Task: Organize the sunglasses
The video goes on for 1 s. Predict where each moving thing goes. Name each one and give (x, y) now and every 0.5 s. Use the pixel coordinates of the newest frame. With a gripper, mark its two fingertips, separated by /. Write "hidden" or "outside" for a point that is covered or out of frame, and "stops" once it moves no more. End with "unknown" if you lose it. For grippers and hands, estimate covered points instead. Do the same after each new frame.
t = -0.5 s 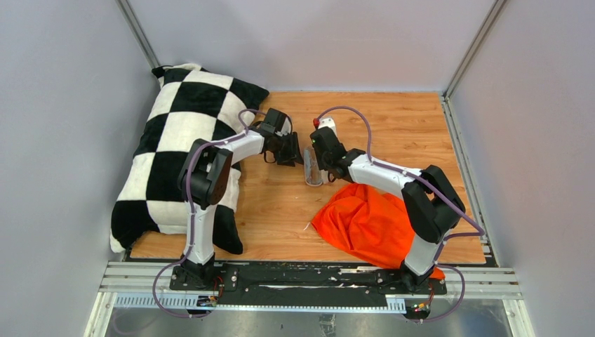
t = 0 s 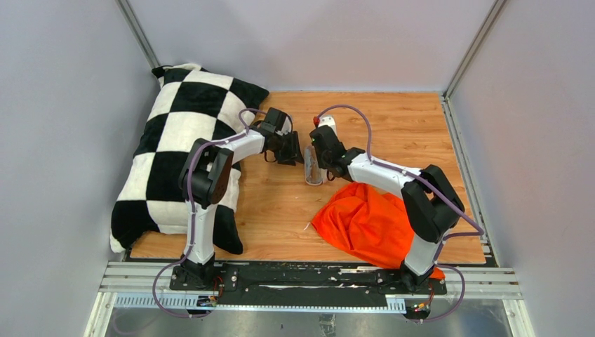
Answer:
robot's right gripper: (322, 158)/(326, 157) (311, 164)/(315, 163) (313, 158)/(321, 156)

